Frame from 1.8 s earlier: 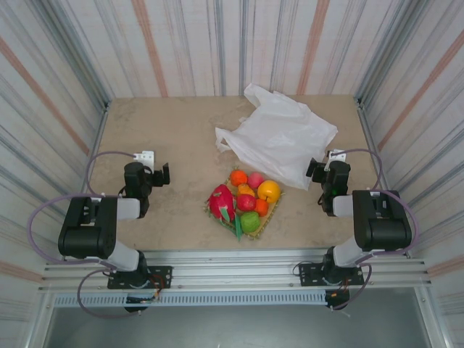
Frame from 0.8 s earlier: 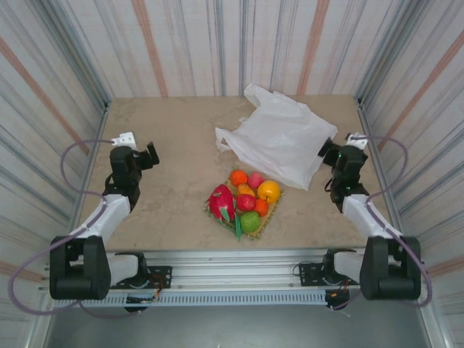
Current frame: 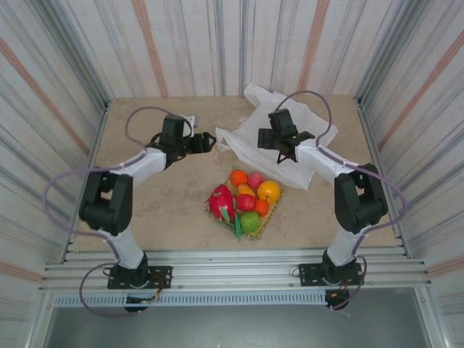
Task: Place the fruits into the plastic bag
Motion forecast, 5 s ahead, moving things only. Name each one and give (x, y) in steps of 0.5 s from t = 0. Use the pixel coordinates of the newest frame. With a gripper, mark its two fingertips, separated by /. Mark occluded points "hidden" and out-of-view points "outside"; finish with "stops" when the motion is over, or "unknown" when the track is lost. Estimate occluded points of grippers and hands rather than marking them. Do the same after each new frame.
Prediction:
white plastic bag: (280, 136) (280, 136) (296, 144) (312, 152) (321, 155) (324, 154) (327, 154) (328, 154) (327, 153) (324, 154) (322, 156)
robot's left gripper: (199, 142)/(215, 140) (218, 140)/(224, 139) (258, 136)/(258, 136) (297, 160)/(299, 162) (272, 172)/(282, 186) (222, 160)/(237, 170) (214, 162)/(230, 169) (213, 162)/(229, 168) (212, 164)/(228, 169) (224, 165)/(242, 171) (225, 165)/(244, 170)
robot's right gripper: (262, 137)/(285, 138) (271, 142)/(295, 145) (309, 133)/(330, 143) (313, 135)/(334, 144) (294, 148)/(316, 149) (278, 171)/(301, 163) (286, 169)/(305, 159) (290, 171)/(301, 164) (303, 159)/(303, 158) (324, 147)/(324, 147) (326, 148)/(326, 148)

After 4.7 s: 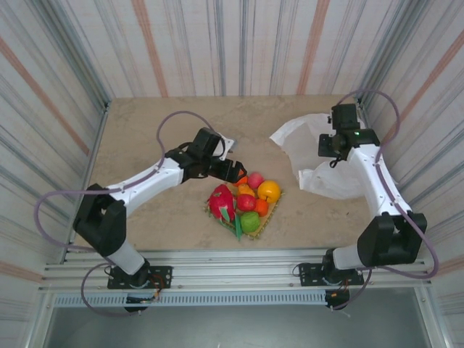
robot's left gripper: (226, 168)/(245, 174) (225, 168)/(243, 171) (207, 179)/(229, 183) (206, 199)/(229, 197) (212, 200)/(233, 197) (214, 199)/(237, 198) (215, 198)/(238, 199) (215, 197)/(236, 197) (206, 195)/(229, 194) (208, 197)/(231, 196) (211, 196)/(233, 195)
robot's right gripper: (329, 148)/(329, 148) (324, 148)/(325, 148) (322, 150)/(322, 150) (320, 151)/(320, 151) (319, 150)/(319, 150) stops

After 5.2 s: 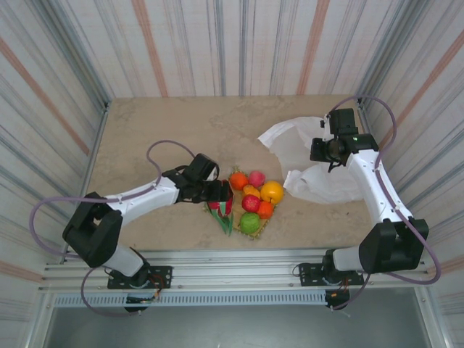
white plastic bag: (316, 159) (316, 159) (317, 158) (318, 158) (318, 156) (318, 155) (313, 151) (305, 144) (306, 144) (304, 141) (298, 141)
dragon fruit: (221, 202) (229, 186) (264, 160) (287, 153) (291, 147) (295, 141) (297, 139) (297, 141) (297, 142) (293, 144) (287, 147)
robot's left gripper: (210, 196)/(231, 194) (205, 188)/(225, 186) (266, 152)/(285, 154) (282, 142)/(298, 153) (282, 131)/(299, 139) (287, 128)/(305, 129) (289, 139)/(307, 140) (289, 142)/(306, 143) (286, 139)/(304, 140) (274, 130)/(292, 132) (265, 143)/(278, 146)
robot's right gripper: (317, 153)/(317, 153) (316, 153)/(316, 153) (317, 148)/(317, 148) (320, 145)/(320, 145) (317, 138)/(317, 138) (310, 136)/(310, 136) (301, 124)/(301, 124) (297, 128)/(297, 128) (299, 127)/(299, 127) (306, 127)/(306, 127) (305, 125)/(305, 125)

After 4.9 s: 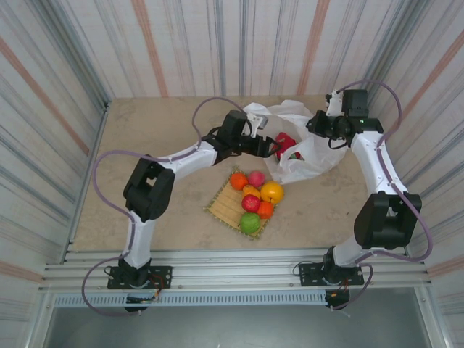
white plastic bag: (298, 141) (297, 142) (296, 142) (295, 142) (294, 140) (299, 132) (299, 128) (293, 132) (287, 140) stops
dragon fruit: (287, 147) (284, 147) (283, 147) (283, 147) (284, 147) (290, 145) (300, 142) (307, 143) (306, 150) stops
robot's left gripper: (266, 144)/(279, 147) (279, 143)/(290, 147) (255, 145)/(267, 153) (241, 148)/(256, 153) (261, 138)/(262, 138) (273, 108)/(273, 108) (270, 89)/(270, 89) (255, 101)/(255, 101) (221, 122)/(241, 122) (212, 176)/(232, 176) (229, 196)/(250, 203)
robot's right gripper: (306, 125)/(306, 125) (299, 126)/(299, 126) (300, 125)/(300, 125) (302, 125)/(302, 125) (305, 126)/(305, 126) (322, 114)/(322, 114) (329, 114)/(329, 114) (322, 114)/(322, 114) (310, 121)/(310, 121) stops

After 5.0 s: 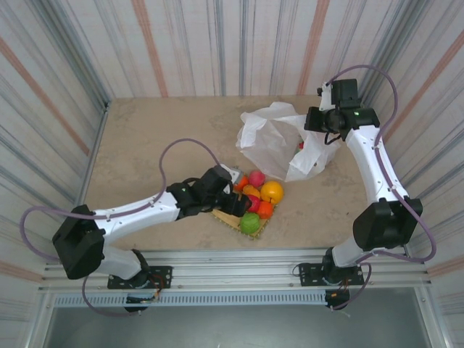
red apple: (251, 203) (251, 203) hidden hidden hidden (270, 170) (280, 157) (286, 149) (289, 146) (288, 145) (285, 142)
robot's left gripper: (228, 195)/(250, 203) (238, 195)/(260, 206) (241, 198)/(261, 209) (243, 199)/(259, 209) (243, 198)/(257, 207) (255, 180)/(268, 189) (271, 150)/(283, 159) (278, 144)/(289, 154) (279, 133)/(291, 143) (276, 136)/(291, 148) (276, 147)/(291, 162)

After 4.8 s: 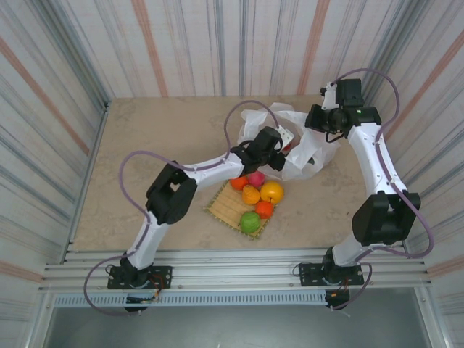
green round fruit: (249, 222) (249, 222) (249, 222) (249, 222) (249, 221) (251, 207) (265, 178) (276, 155) (278, 153) hidden hidden
robot's left gripper: (273, 142)/(289, 156) (263, 155)/(278, 170) (237, 189)/(253, 205) (237, 213)/(254, 230) (243, 218)/(256, 229) (244, 204)/(257, 216) (268, 159)/(281, 173) (268, 141)/(281, 155) (271, 135)/(283, 148) (265, 131)/(278, 142) (262, 126)/(275, 136)

